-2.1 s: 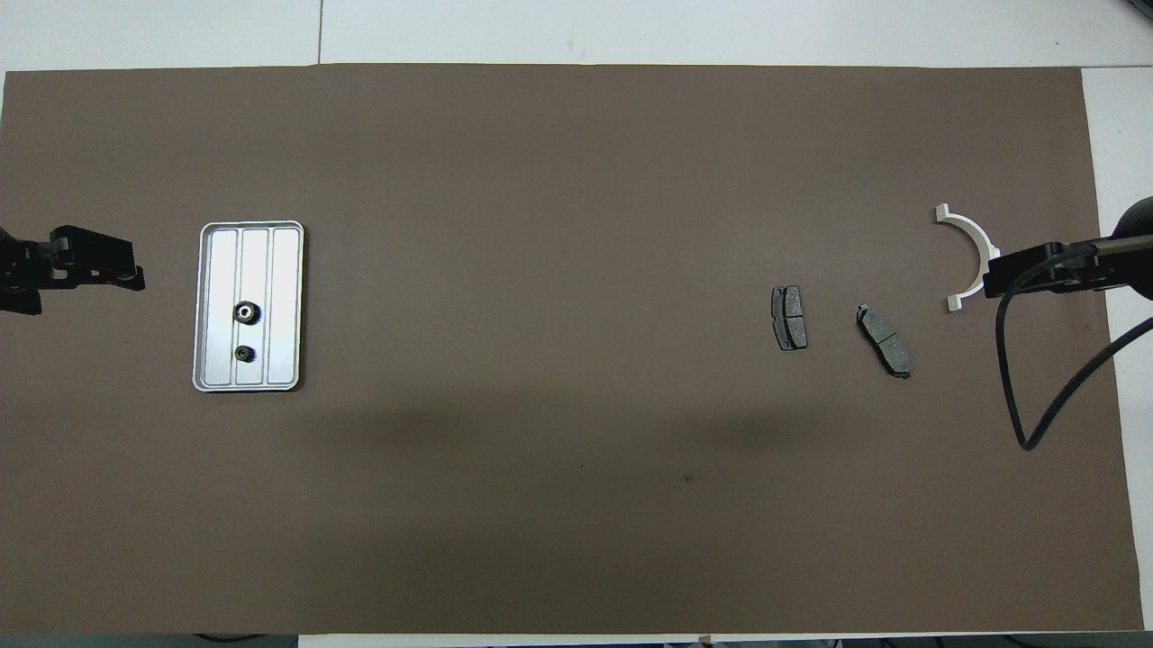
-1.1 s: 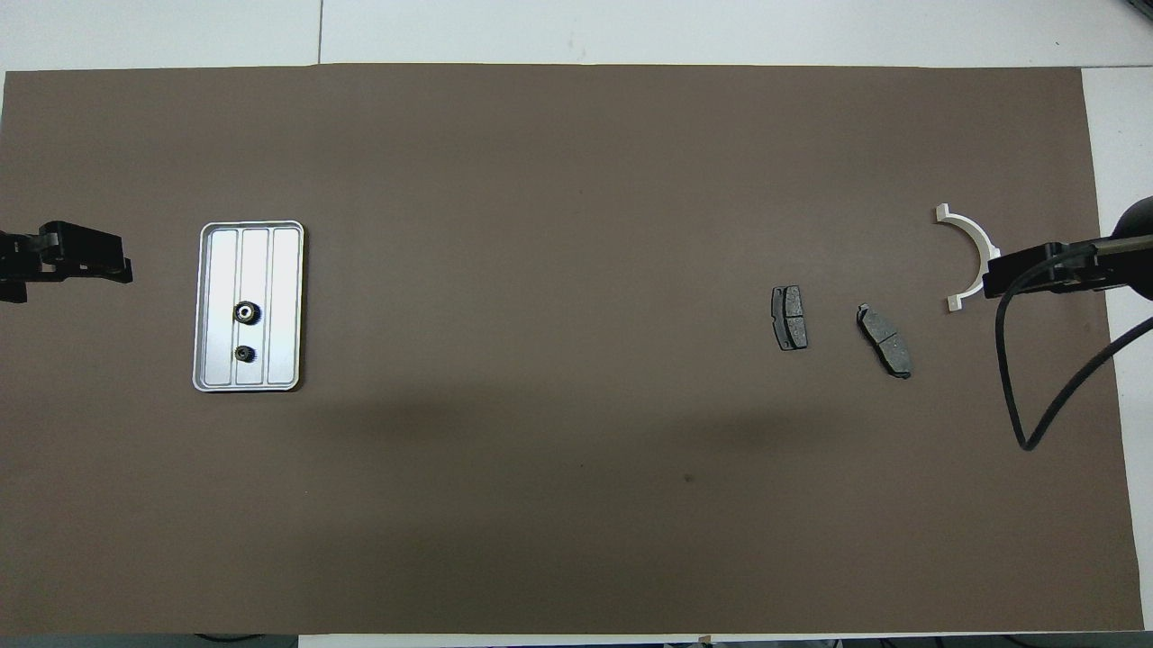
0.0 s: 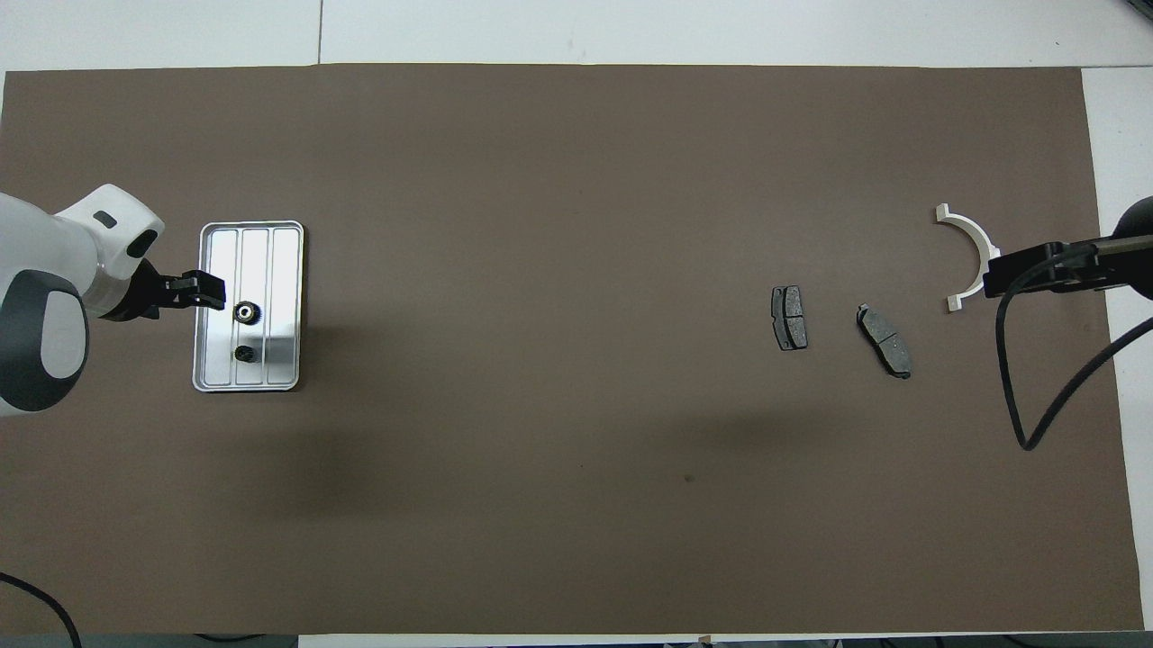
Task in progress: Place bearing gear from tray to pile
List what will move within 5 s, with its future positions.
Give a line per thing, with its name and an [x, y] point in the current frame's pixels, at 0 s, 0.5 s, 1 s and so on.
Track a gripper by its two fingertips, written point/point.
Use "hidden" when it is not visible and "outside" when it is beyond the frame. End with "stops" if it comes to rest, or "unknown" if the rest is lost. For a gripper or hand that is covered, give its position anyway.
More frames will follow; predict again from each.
large black bearing gear: [247, 311] [247, 311] [247, 311] [247, 311] [247, 311] [270, 304] [380, 268] hidden hidden hidden hidden
robot's left gripper: [212, 297]/[148, 307] [226, 302]/[178, 312] [245, 302]/[199, 312] [258, 300]/[218, 308] [257, 304]/[224, 310] [261, 298]/[238, 304] [425, 261]/[405, 275] [527, 300]/[507, 314] [526, 310]/[507, 323] [527, 313]/[508, 326] [531, 309]/[495, 334]
robot's right gripper: [1095, 277]/[993, 284] [1095, 277]/[992, 285] [1008, 259]/[918, 269] [908, 249]/[833, 256] [899, 248]/[827, 253] [899, 248]/[827, 253] [900, 248]/[828, 253] [900, 249]/[828, 252] [898, 250]/[825, 251] [870, 256]/[797, 254] [871, 256]/[798, 253]

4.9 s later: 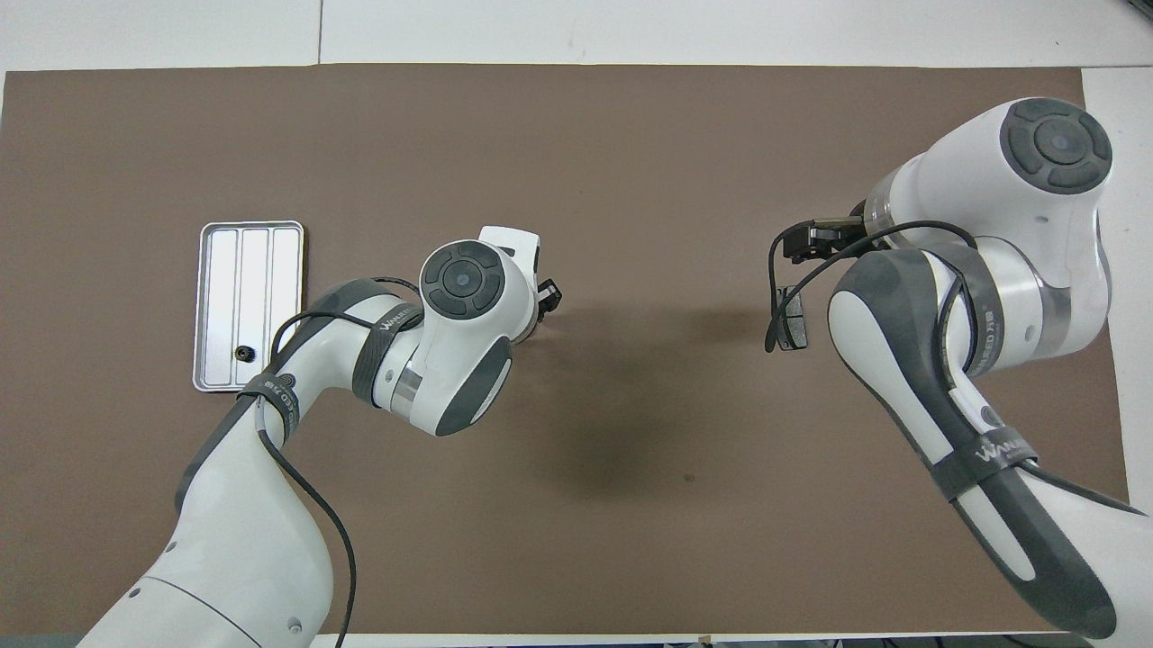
small black bearing gear: [243, 353] [243, 353] hidden [243, 353] [243, 353] [243, 353] [243, 353] [242, 350] [236, 341] [230, 334] [242, 329]
robot's left gripper: [530, 311]/[503, 330] [504, 303]/[448, 335] [315, 311]/[252, 327] [242, 327]/[203, 331] [248, 341]/[221, 345] [249, 341]/[222, 345] [250, 343]/[216, 348] [249, 346]/[226, 349] [242, 342]/[226, 345] [227, 333]/[210, 338] [243, 327]/[226, 333]
robot's right gripper: [871, 256]/[798, 253] [864, 258]/[791, 253] [773, 282]/[700, 266] [670, 292]/[601, 270] [593, 298]/[533, 273] [558, 301]/[499, 278] [543, 315]/[485, 292] [545, 327]/[489, 306] [536, 326]/[493, 310] [528, 321]/[505, 312] [531, 322]/[510, 313]

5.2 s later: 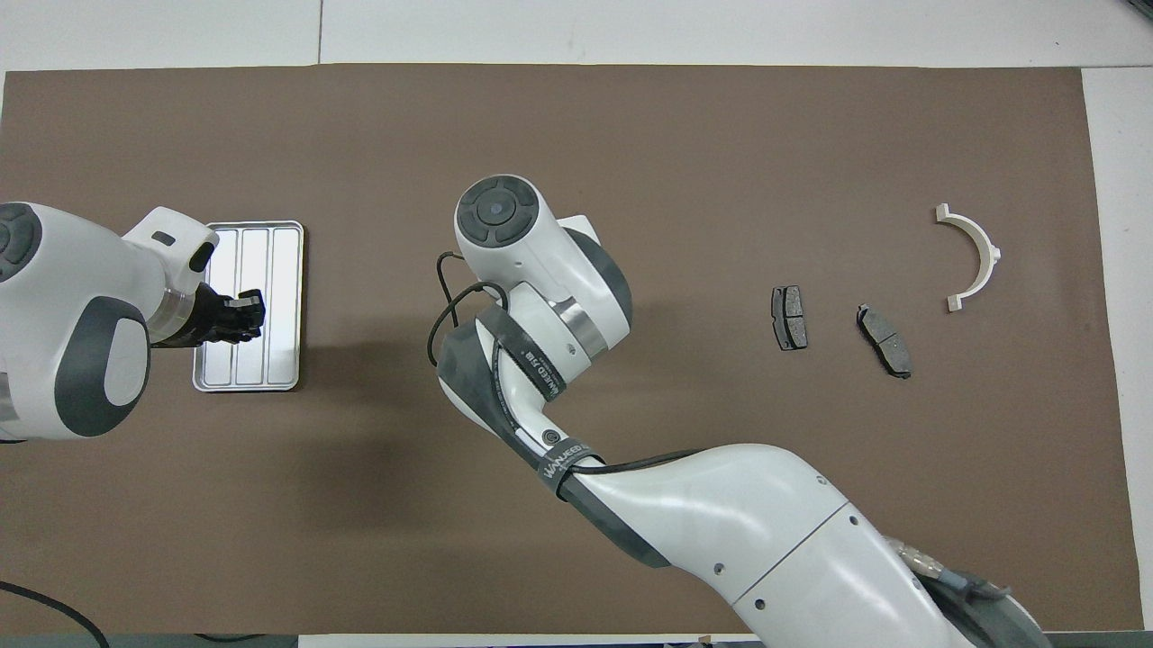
small black bearing gear: [247, 328] [391, 319] hidden hidden [535, 329] [535, 329] [535, 329] hidden hidden hidden hidden
robot's left gripper: [248, 325]/[231, 330] [386, 310]/[371, 318] [543, 320]/[530, 328] [538, 317]/[509, 335] [336, 271]/[266, 305] [164, 301]/[80, 333] [164, 297]/[81, 328] [164, 296]/[80, 325] [163, 298]/[78, 326] [174, 314]/[87, 340] [145, 309]/[52, 337]
robot's right gripper: [549, 316]/[528, 308] [718, 247]/[688, 243] [903, 187]/[876, 190] [876, 197]/[852, 200] [863, 198]/[841, 202] [869, 200]/[822, 208] [746, 237]/[676, 229] [575, 337]/[513, 314] [555, 334]/[496, 312] [564, 334]/[511, 313] [556, 332]/[521, 318]

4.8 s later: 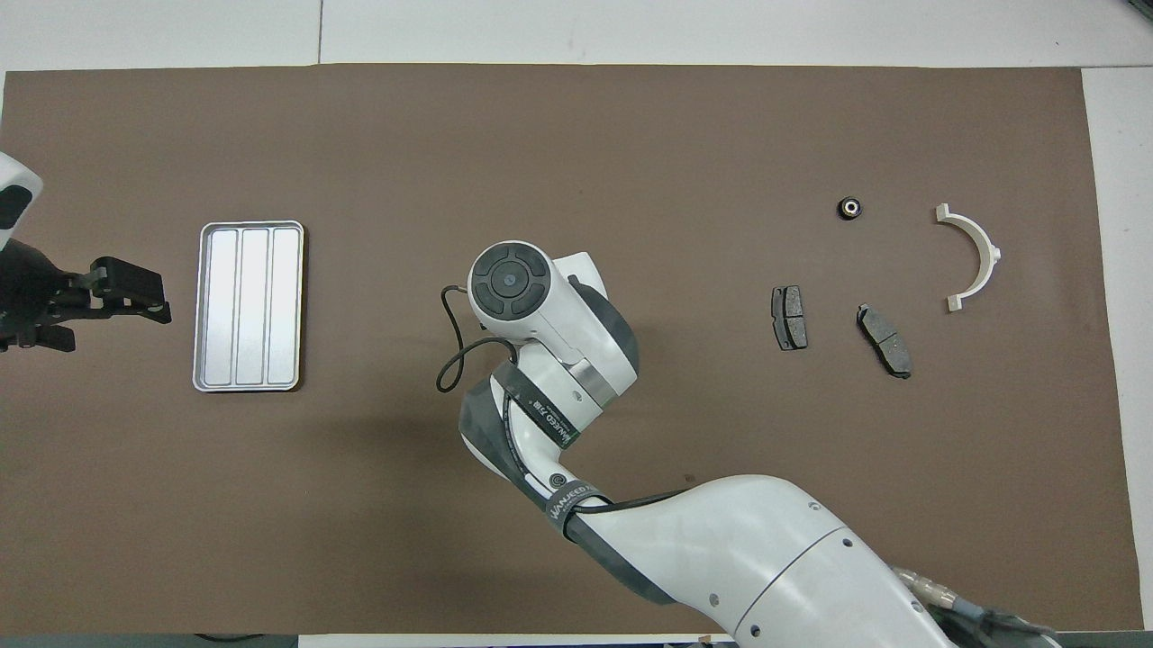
robot's right gripper: [561, 333]/[515, 314] [548, 328]/[529, 321] [548, 328]/[533, 322] [708, 222]/[691, 220] [786, 210]/[770, 211] [782, 216]/[766, 217] [802, 214]/[751, 217] [830, 206]/[769, 209] [902, 184]/[830, 191] [1046, 264]/[950, 266] [1071, 312]/[972, 314]

